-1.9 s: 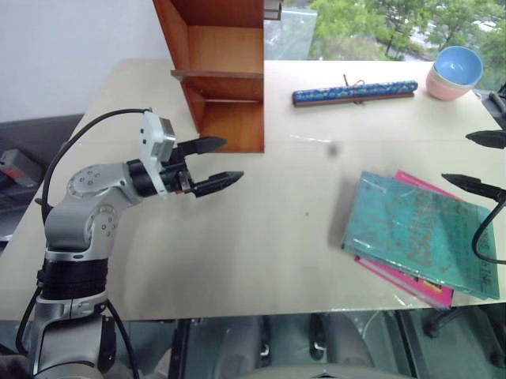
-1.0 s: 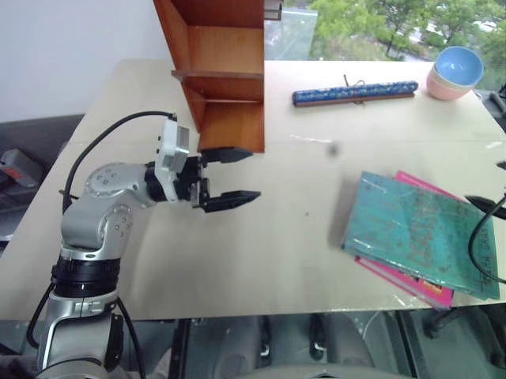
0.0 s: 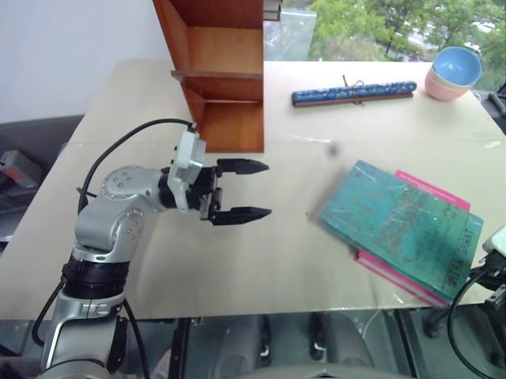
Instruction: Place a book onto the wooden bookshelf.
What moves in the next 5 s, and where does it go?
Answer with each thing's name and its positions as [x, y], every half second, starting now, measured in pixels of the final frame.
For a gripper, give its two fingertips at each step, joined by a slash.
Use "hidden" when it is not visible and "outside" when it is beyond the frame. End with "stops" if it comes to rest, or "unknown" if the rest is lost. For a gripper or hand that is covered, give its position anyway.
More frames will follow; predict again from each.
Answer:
teal hardcover book: [403, 226] [401, 226] [402, 227] [364, 256] [357, 262] [355, 260] [359, 238] [374, 201] [377, 193] [376, 193] [349, 167]
pink book: [416, 237] [415, 237] [417, 238] [372, 250] [363, 253] [363, 253] [381, 236] [395, 219] [398, 216] [398, 216] [362, 189]
left gripper: [270, 167]/[272, 211] [276, 179]/[279, 220] [280, 186]/[283, 225] [257, 188]/[261, 228] [247, 187]/[251, 228] [247, 183]/[249, 224] [242, 182]/[244, 221] [242, 181]/[245, 220] [250, 176]/[256, 214] [256, 171]/[264, 210] [255, 174]/[263, 212]
right gripper: [479, 261]/[466, 273] [481, 264]/[470, 276] [477, 254]/[468, 265] [436, 240]/[429, 249] [478, 265]/[469, 271] [418, 298]/[409, 306] [380, 288]/[372, 296] [367, 241]/[358, 247] [466, 171]/[460, 174] [455, 237]/[447, 241] [392, 216]/[384, 220]

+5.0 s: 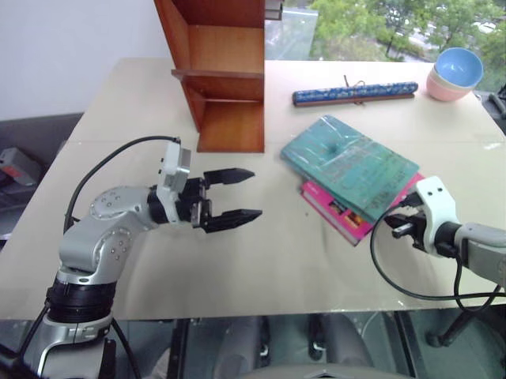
teal hardcover book: [349, 167] [345, 167] [347, 166] [344, 166] [337, 168] [335, 171] [333, 171] [337, 173] [339, 172] [304, 120] [248, 48]
left gripper: [255, 174]/[263, 212] [253, 178]/[262, 215] [251, 180]/[261, 215] [250, 178]/[261, 215] [248, 181]/[260, 217] [246, 182]/[259, 217] [260, 178]/[261, 187] [304, 164]/[302, 174] [313, 166]/[310, 172] [283, 114]/[281, 124] [241, 37]/[239, 55]
right gripper: [392, 216]/[384, 220] [384, 160]/[374, 165] [361, 167]/[355, 173] [397, 119]/[398, 128] [389, 129]/[382, 142] [398, 138]/[387, 144] [397, 189]/[371, 222] [392, 187]/[356, 223] [392, 183]/[356, 218] [397, 172]/[359, 204] [400, 152]/[361, 181]

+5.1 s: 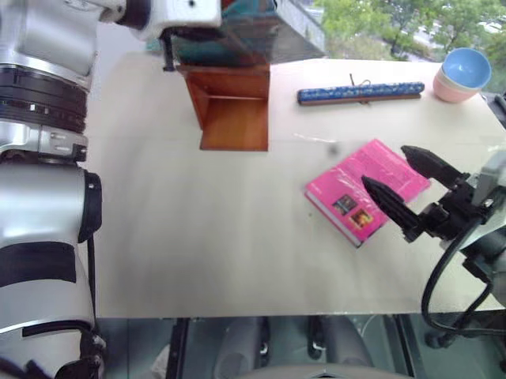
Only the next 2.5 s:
teal hardcover book: [237, 33] [225, 58] [232, 60] stops
left gripper: [233, 22]/[231, 41] [233, 36]/[223, 90] [250, 32]/[260, 79] [275, 67]/[283, 97] [300, 102]/[306, 115] [304, 125]/[315, 136]
right gripper: [401, 148]/[361, 176] [383, 137]/[345, 169] [388, 131]/[354, 167] [395, 135]/[359, 168] [403, 140]/[364, 170] [409, 146]/[368, 170]

